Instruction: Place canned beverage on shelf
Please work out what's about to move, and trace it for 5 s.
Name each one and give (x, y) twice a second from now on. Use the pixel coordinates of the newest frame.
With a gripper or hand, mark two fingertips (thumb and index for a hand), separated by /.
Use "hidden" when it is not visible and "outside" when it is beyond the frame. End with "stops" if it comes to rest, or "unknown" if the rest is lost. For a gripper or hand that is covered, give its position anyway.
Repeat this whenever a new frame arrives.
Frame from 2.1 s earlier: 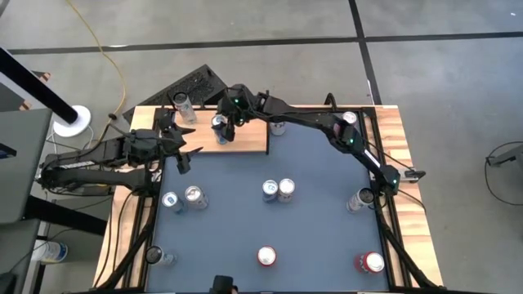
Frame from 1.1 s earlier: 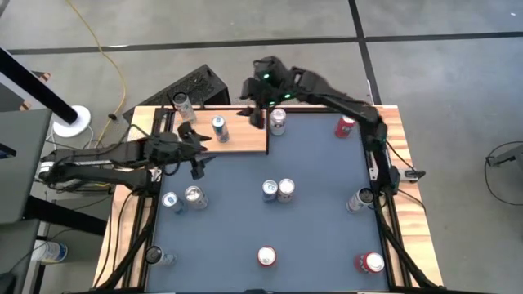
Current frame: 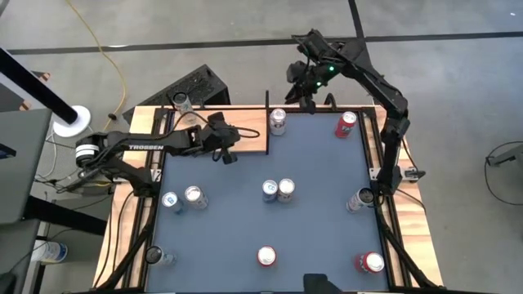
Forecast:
slim blue and silver can: hidden hidden (216, 123) (211, 117) (208, 114) (205, 111) stops
robot's left gripper: (238, 134)/(238, 134) (233, 131)/(233, 131) (226, 127)/(226, 127) (219, 119)/(219, 119) (216, 116)/(216, 116) (216, 114)/(216, 114) (225, 123)/(225, 123) (209, 130)/(209, 130) (211, 139)/(211, 139) (212, 146)/(212, 146) (211, 143)/(211, 143)
robot's right gripper: (287, 102)/(286, 99) (298, 89)/(298, 89) (298, 90)/(298, 90) (295, 89)/(295, 89) (295, 89)/(295, 89) (294, 88)/(294, 88) (291, 97)/(291, 97) (296, 117)/(296, 117) (314, 127)/(314, 127) (322, 143)/(322, 143) (333, 163)/(333, 163)

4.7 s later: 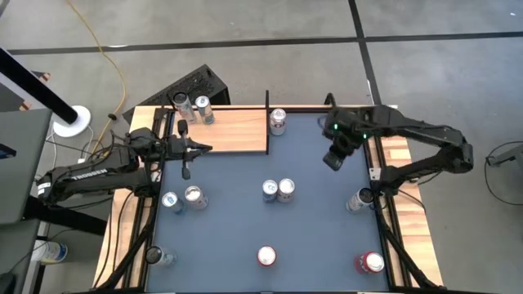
red soda can: hidden hidden (346, 125) (346, 125) (346, 125) (346, 125) (346, 125) (346, 125) (344, 122) (323, 116) (290, 109)
robot's left gripper: (212, 147)/(212, 147) (203, 138)/(203, 138) (193, 141)/(193, 141) (200, 147)/(200, 147) (202, 150)/(202, 150) (203, 152)/(203, 152) (203, 153)/(204, 154) (203, 154)/(204, 156) (203, 159)/(203, 160) (202, 159)/(202, 161) (200, 163)/(201, 164)
robot's right gripper: (328, 160)/(328, 160) (323, 153)/(324, 153) (317, 126)/(322, 119) (330, 114)/(341, 108) (341, 113)/(353, 108) (341, 119)/(353, 114) (340, 123)/(353, 118) (340, 127)/(352, 122) (341, 122)/(350, 118) (327, 110)/(336, 105) (293, 102)/(299, 94)

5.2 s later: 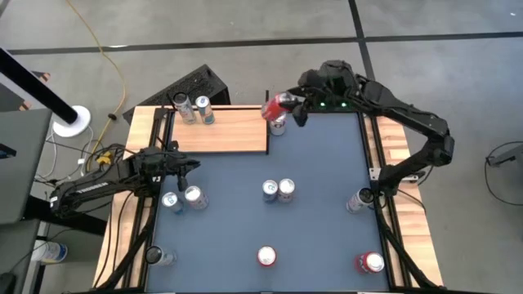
red soda can: (277, 106) (253, 119) (234, 134) (226, 135) (226, 134) stops
robot's right gripper: (279, 102)/(285, 93) (244, 111)/(248, 101) (226, 131)/(229, 122) (220, 129)/(224, 119) (221, 129)/(226, 118) (220, 121)/(225, 107) (225, 136)/(221, 120) (234, 142)/(225, 127) (236, 138)/(228, 123) (220, 137)/(216, 122) (220, 136)/(218, 121)

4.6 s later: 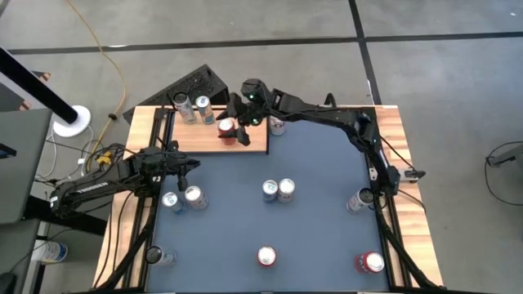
robot's right gripper: (219, 136)/(217, 120) (220, 136)/(217, 120) (222, 133)/(221, 118) (223, 131)/(222, 116) (223, 131)/(223, 116) (223, 127)/(225, 115) (219, 119)/(225, 108) (215, 116)/(220, 105) (223, 120)/(224, 107) stops

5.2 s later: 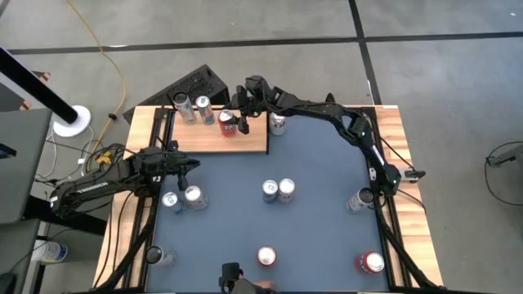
red soda can: (228, 123) (228, 119) (227, 115) stops
robot's right gripper: (223, 122)/(223, 109) (223, 116)/(225, 104) (223, 110)/(227, 99) (224, 108)/(229, 97) (218, 105)/(221, 93) (255, 85)/(259, 72) (279, 110)/(283, 99) (288, 147)/(289, 135) (291, 189)/(290, 174) (287, 197)/(286, 182) (285, 193)/(285, 177)

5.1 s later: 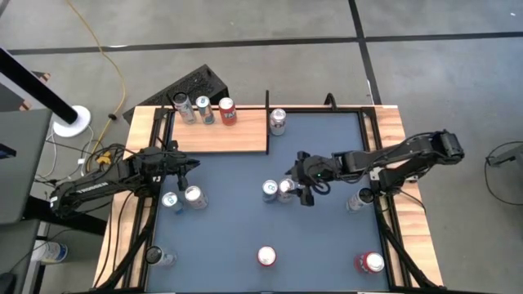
silver soda can: (286, 191) (286, 192) (287, 193) (288, 193) (287, 193) (288, 191) (272, 157) (258, 131) (250, 116) stops
human hand: outside outside outside outside outside outside outside outside (263, 278)/(267, 269) (267, 273)/(271, 263) (267, 269)/(271, 259)
robot's right gripper: (286, 192)/(286, 176) (284, 198)/(283, 179) (283, 191)/(283, 172) (286, 195)/(288, 177) (286, 199)/(288, 181) (287, 196)/(289, 181) (278, 168)/(279, 152) (248, 132)/(248, 116) (244, 117)/(245, 104) (249, 117)/(250, 105) (253, 116)/(253, 104)

